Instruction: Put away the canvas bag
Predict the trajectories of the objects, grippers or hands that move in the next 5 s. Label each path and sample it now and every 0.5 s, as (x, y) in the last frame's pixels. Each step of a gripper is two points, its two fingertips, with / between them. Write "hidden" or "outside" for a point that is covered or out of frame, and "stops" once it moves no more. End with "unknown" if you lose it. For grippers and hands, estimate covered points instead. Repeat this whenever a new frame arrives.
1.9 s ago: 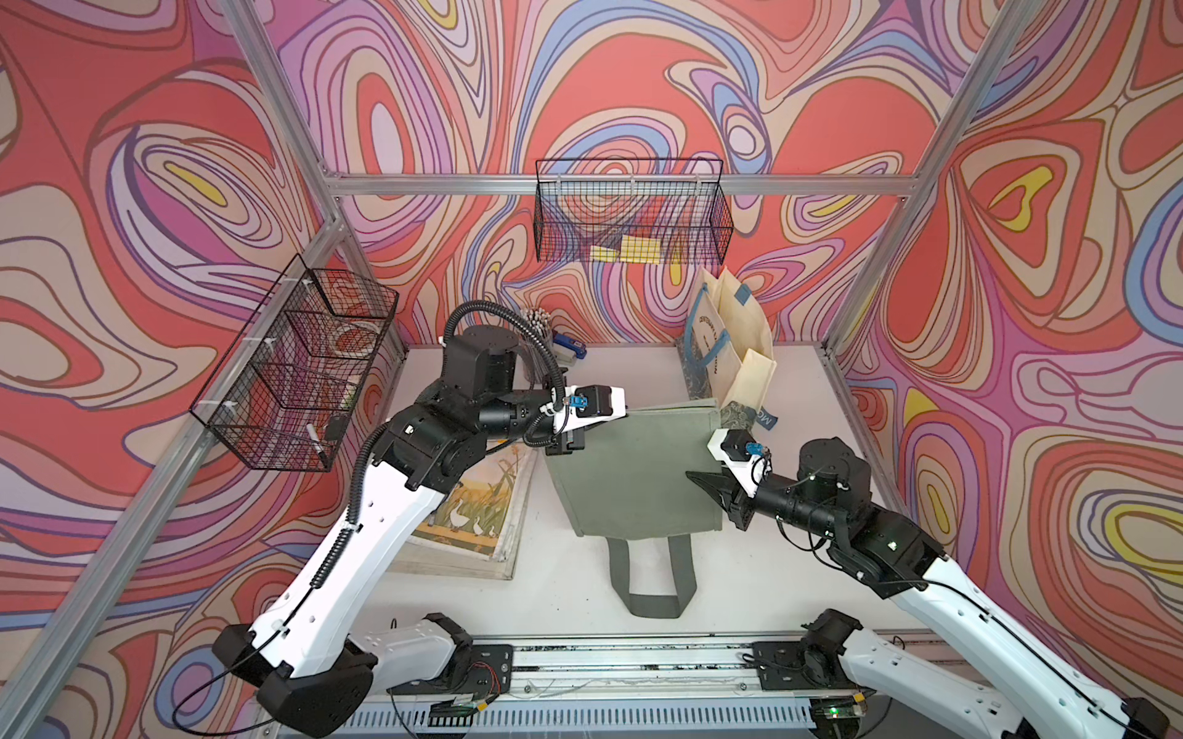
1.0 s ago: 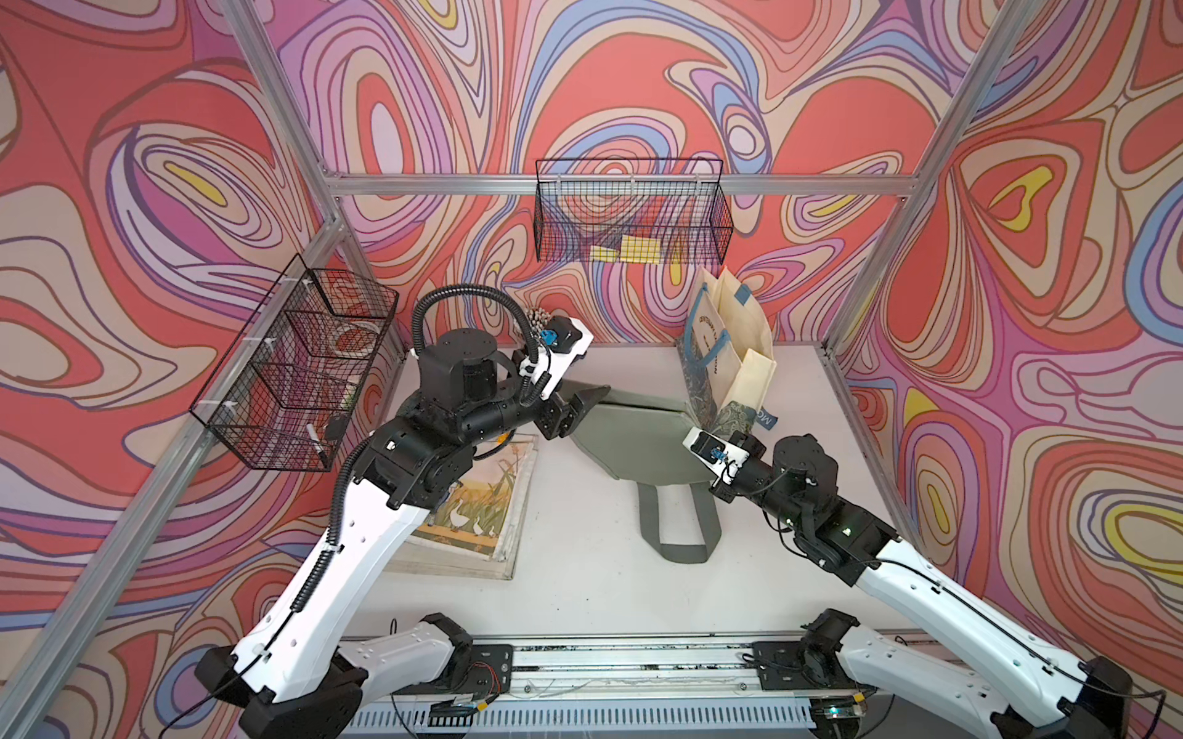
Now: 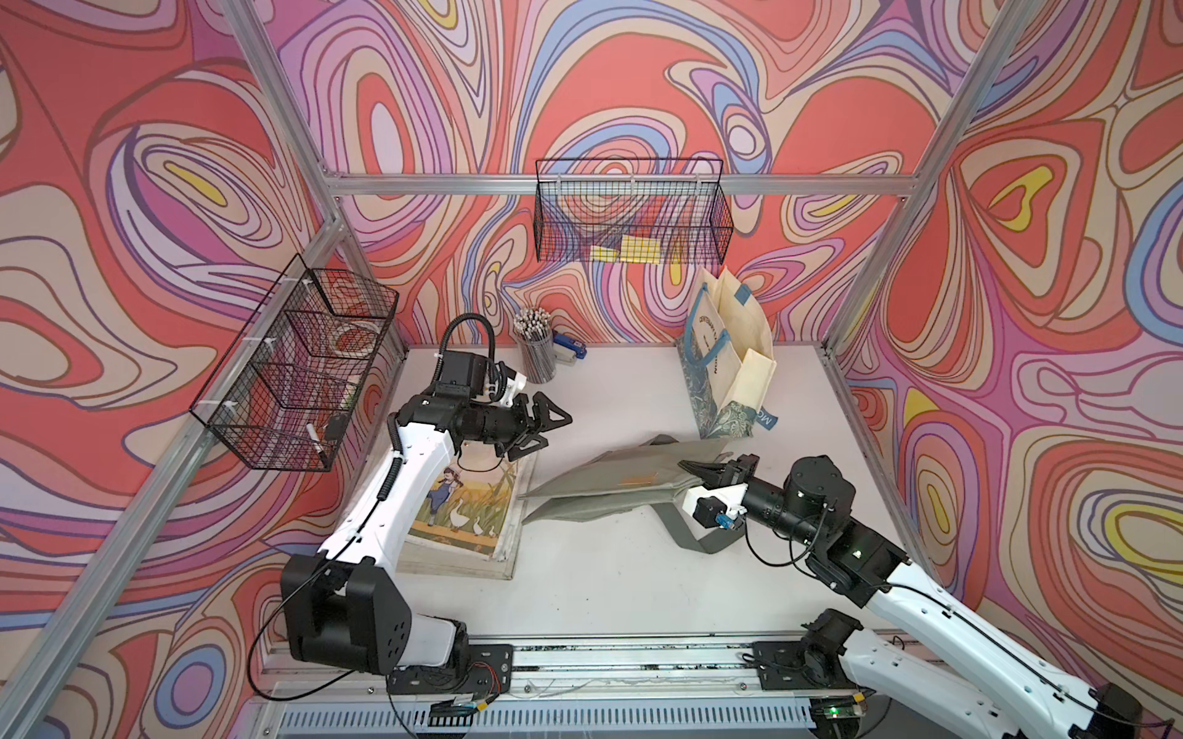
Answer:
olive green canvas bag: (625, 482) (625, 474) (618, 468) (607, 459) (581, 452) (593, 496) (600, 504) (593, 519) (585, 528) stops
robot's left gripper: (547, 442)/(571, 420) (565, 490)/(581, 456) (587, 484)/(593, 458) (571, 443)/(571, 442) (534, 404)/(535, 403) (556, 451)/(557, 450) (557, 464)/(558, 463) (562, 465)/(563, 464) (546, 475)/(557, 470) (514, 476)/(542, 473) (525, 497)/(554, 496)
robot's right gripper: (681, 465)/(681, 463) (667, 459)/(668, 456) (661, 453)/(661, 451) (650, 440)/(651, 438) (621, 430)/(622, 425) (646, 492)/(649, 468) (671, 491)/(687, 463) (690, 477)/(717, 470) (658, 497)/(680, 495) (647, 498)/(669, 493) (650, 506)/(672, 495)

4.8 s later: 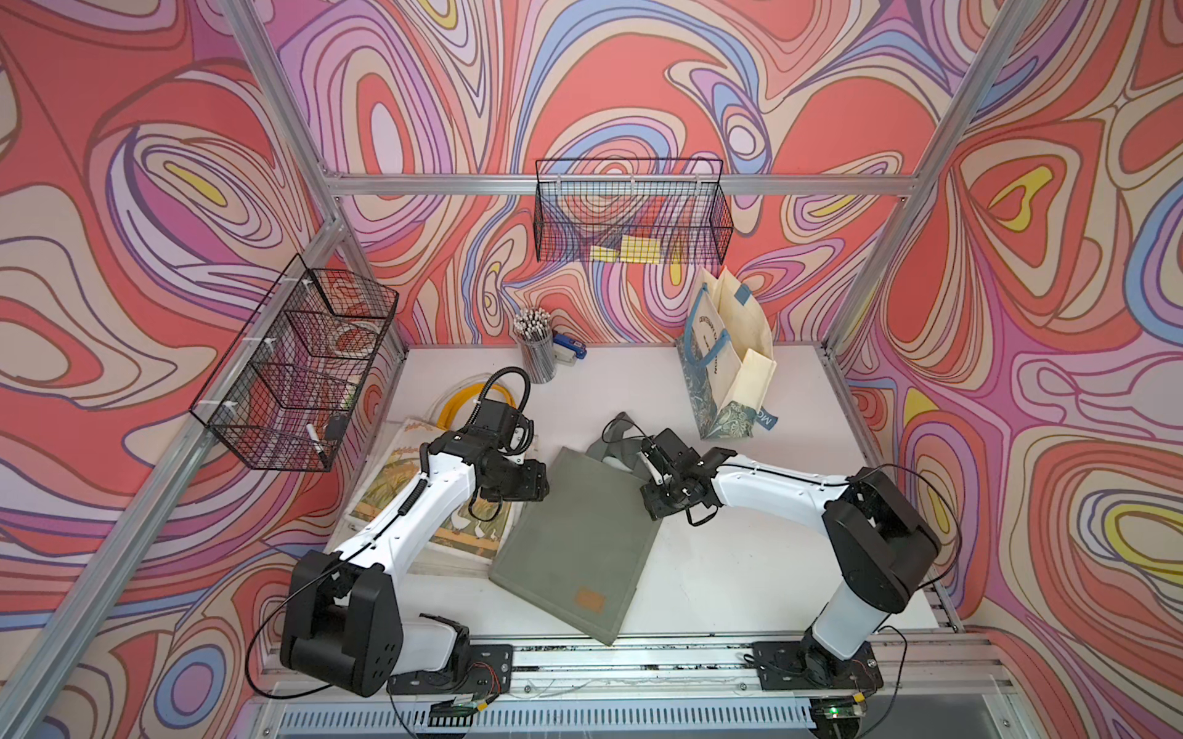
olive green canvas bag: (582, 534) (589, 525) (595, 517) (595, 517) (597, 517) (603, 515) (606, 515) (608, 515) (612, 514) (609, 510) (581, 498)
robot's left gripper: (519, 491)/(547, 490) (528, 500)/(556, 499) (534, 497)/(563, 494) (535, 504)/(566, 502) (540, 510)/(570, 509) (545, 512)/(572, 511) (543, 497)/(575, 496) (550, 497)/(580, 494) (558, 497)/(560, 497) (558, 474)/(560, 474) (535, 457)/(536, 457)
robot's right gripper: (647, 506)/(669, 497) (650, 482)/(672, 472) (649, 475)/(675, 471) (648, 493)/(674, 495) (642, 483)/(663, 487) (659, 482)/(664, 483) (666, 477)/(667, 477) (660, 487)/(678, 488) (664, 483)/(665, 483) (669, 476)/(670, 477) (655, 454)/(656, 454)

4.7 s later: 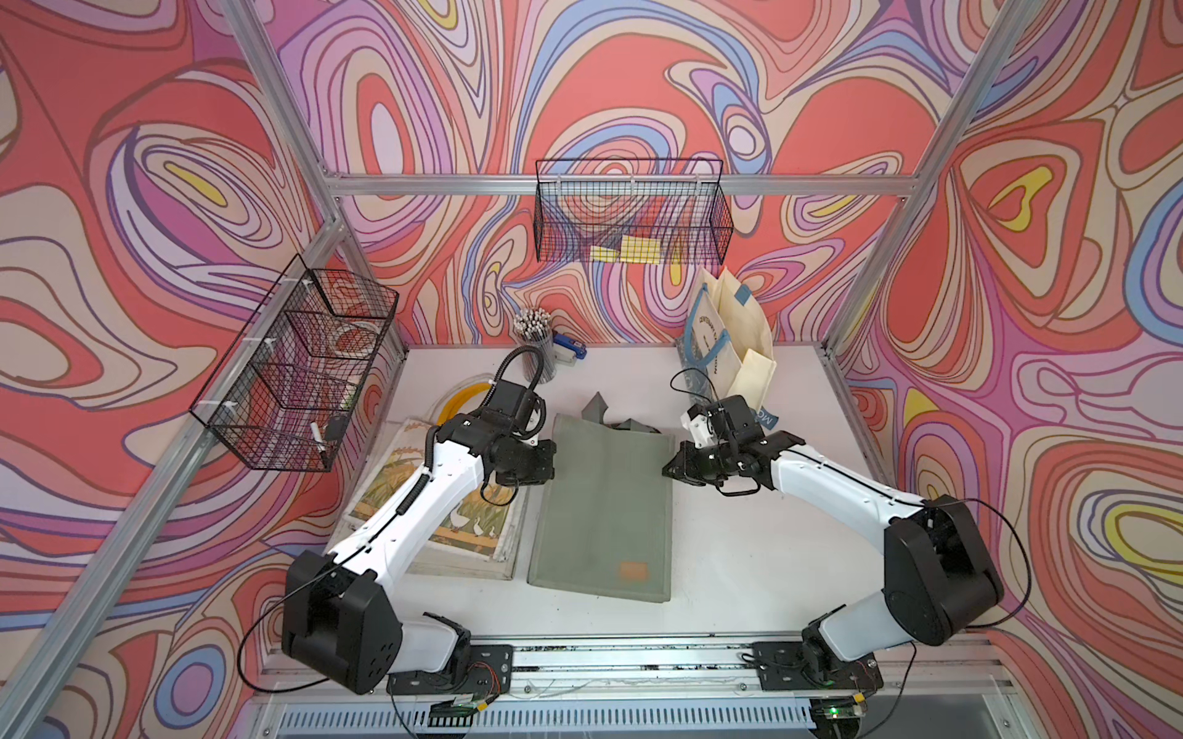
olive green canvas bag: (604, 504) (561, 493) (517, 482) (478, 475) (458, 485) stops
robot's left gripper: (549, 472)/(550, 472) (510, 447)/(512, 447) (455, 442)/(457, 442) (425, 438)/(426, 437) (402, 428)/(425, 423) (447, 471)/(470, 462) (482, 502)/(501, 493) (488, 506)/(507, 498) (502, 478)/(521, 473) (511, 446)/(531, 442) (537, 426)/(557, 427)
robot's right gripper: (664, 472)/(665, 472) (637, 444)/(638, 444) (571, 433)/(572, 433) (532, 433)/(533, 434) (511, 451)/(512, 452) (512, 451)/(519, 457) (528, 420)/(547, 421) (640, 412)/(666, 408) (694, 400)/(736, 394) (743, 386)/(790, 385) (727, 384)/(767, 381)

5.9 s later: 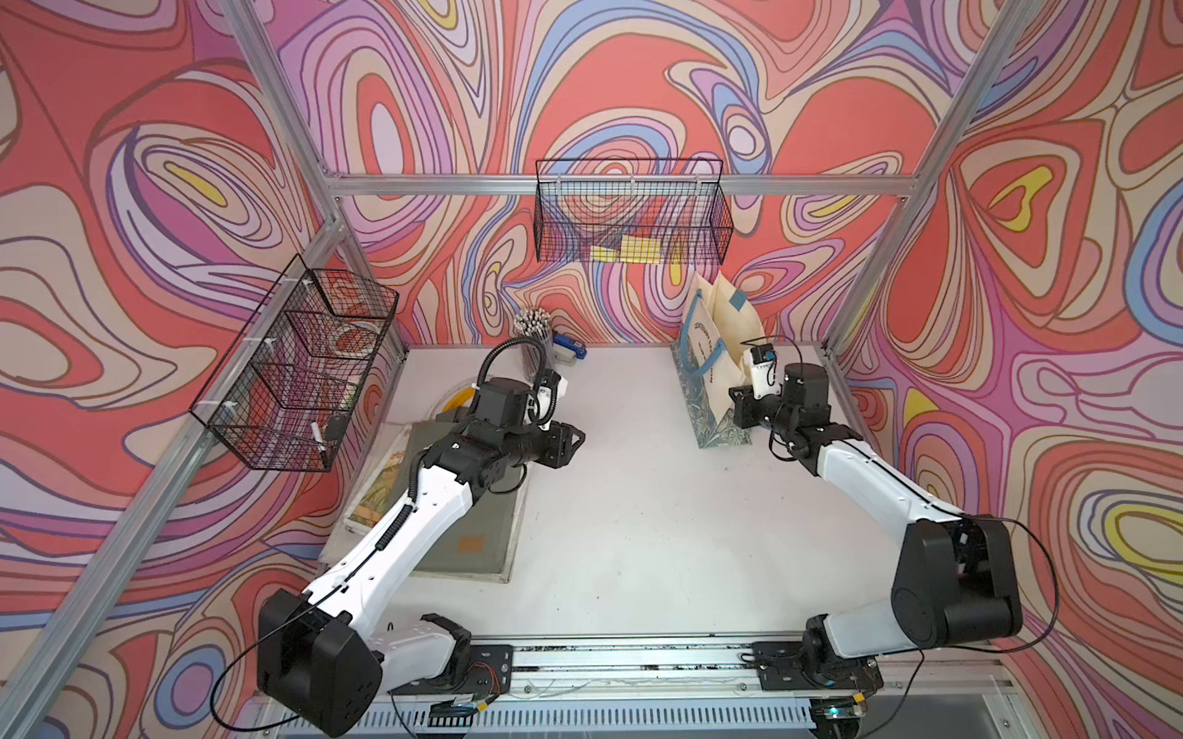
cream and blue floral tote bag: (721, 362) (703, 388) (687, 409) (673, 427) (676, 426) (677, 425) (672, 426) (661, 426) (648, 438) (637, 451) (634, 456)
robot's left gripper: (565, 432)/(584, 437) (590, 426)/(608, 441) (607, 433)/(620, 457) (620, 425)/(631, 451) (624, 419)/(635, 448) (626, 417)/(637, 447) (633, 417)/(643, 447) (654, 402)/(661, 435) (675, 403)/(677, 443) (684, 399)/(687, 442) (687, 404)/(690, 424)
robot's right gripper: (730, 391)/(731, 391) (713, 433)/(713, 433) (690, 475)/(691, 474) (697, 477)/(714, 467) (708, 469)/(745, 452) (717, 475)/(757, 456) (703, 467)/(731, 449) (713, 450)/(715, 449) (704, 422)/(705, 420) (699, 435)/(699, 433) (699, 437)/(699, 434)

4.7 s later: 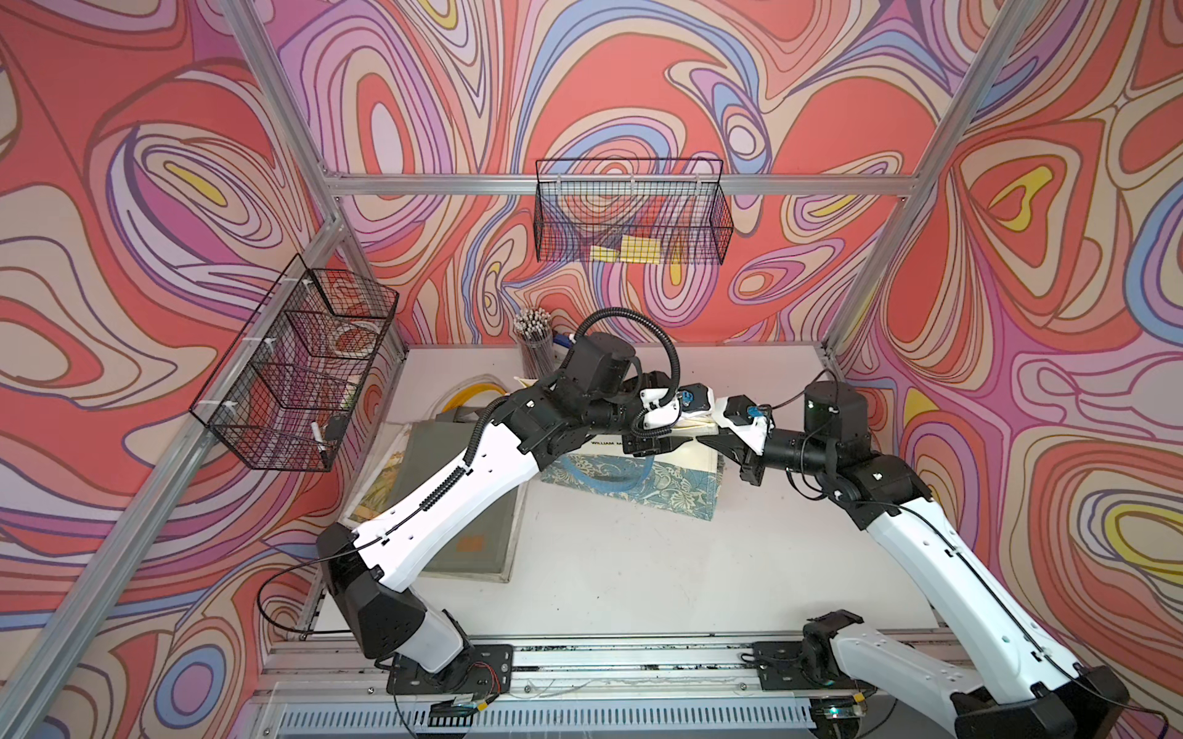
cream and blue floral tote bag: (634, 453) (634, 458) (635, 460) (638, 453) (637, 438) (649, 431) (665, 432) (677, 435) (680, 436) (677, 419) (682, 399)
robot's left gripper: (685, 397)/(690, 439) (689, 414)/(689, 417) (682, 411)/(683, 414) (666, 390)/(666, 393) (660, 380)/(661, 383) (644, 352)/(657, 391) (680, 348)/(683, 398) (677, 377)/(677, 387) (670, 387)/(670, 391) (661, 379)/(661, 383) (632, 324)/(648, 341)
robot's right gripper: (698, 437)/(699, 434) (699, 433)/(700, 430) (696, 466)/(707, 443) (697, 466)/(707, 447) (700, 456)/(701, 454) (707, 438)/(709, 435) (719, 429)/(721, 426) (727, 426)/(728, 423) (714, 451)/(722, 431) (720, 436)/(722, 433) (727, 413)/(729, 410)

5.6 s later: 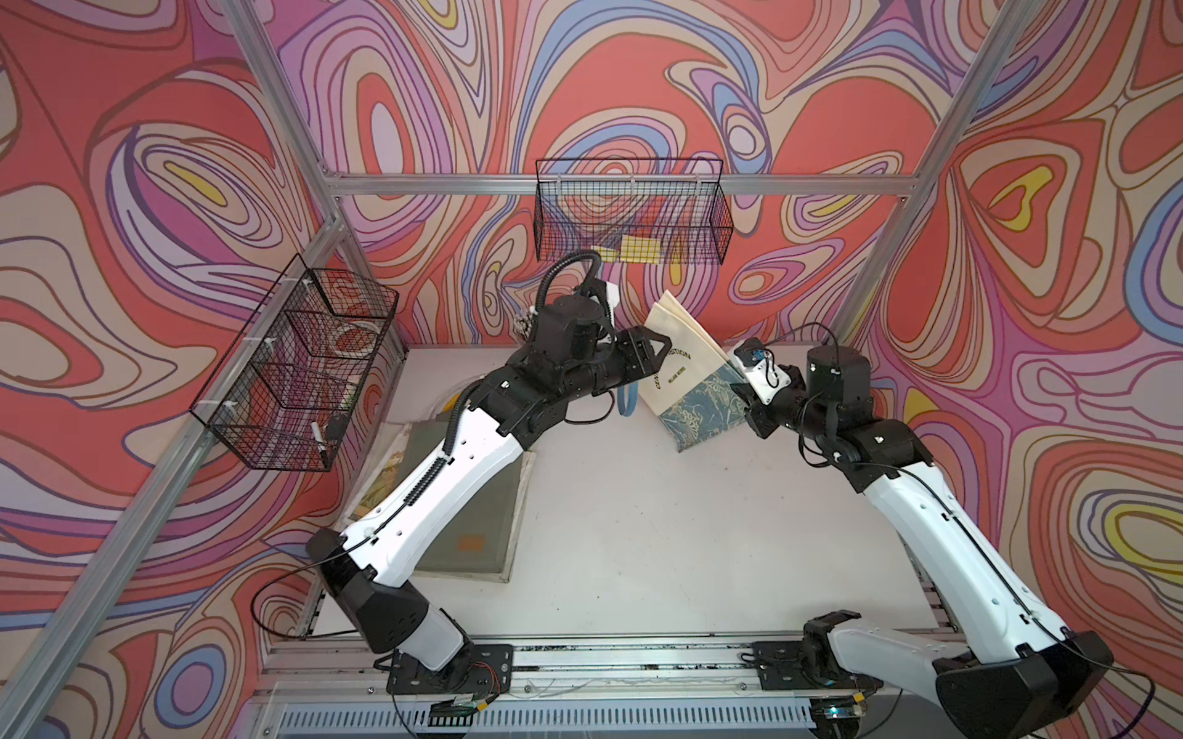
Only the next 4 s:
cream and blue floral tote bag: (688, 375) (680, 380) (669, 384) (657, 388) (649, 402) (644, 413) (640, 420) (645, 425) (649, 430)
robot's left gripper: (648, 350)/(668, 341) (674, 358)/(697, 338) (670, 379)/(688, 364) (647, 381)/(649, 379) (628, 378)/(630, 376) (628, 378)/(629, 376) (622, 380)/(624, 375) (591, 359)/(613, 362) (633, 389)/(645, 427)
robot's right gripper: (733, 386)/(735, 383) (718, 394)/(721, 391) (703, 397)/(706, 395) (681, 422)/(694, 405) (667, 447)/(694, 410) (663, 441)/(689, 410) (672, 431)/(673, 430) (679, 416)/(680, 415) (680, 421)/(681, 419)

